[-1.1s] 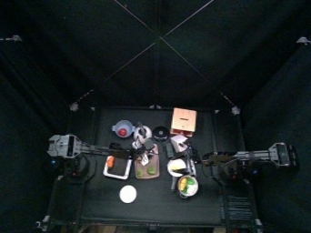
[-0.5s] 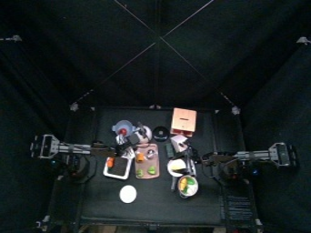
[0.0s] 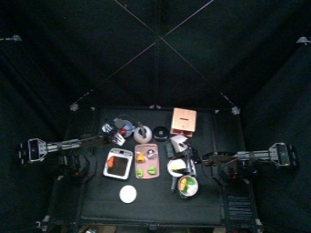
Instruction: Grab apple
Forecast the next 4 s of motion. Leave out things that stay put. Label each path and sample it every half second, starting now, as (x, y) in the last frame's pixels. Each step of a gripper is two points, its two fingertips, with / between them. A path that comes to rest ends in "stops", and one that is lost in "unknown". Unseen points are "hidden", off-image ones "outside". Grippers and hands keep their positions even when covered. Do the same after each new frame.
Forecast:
left gripper: (122, 144)/(110, 132) (124, 136)/(116, 127) (125, 136)/(118, 127) (126, 136)/(120, 128) stops

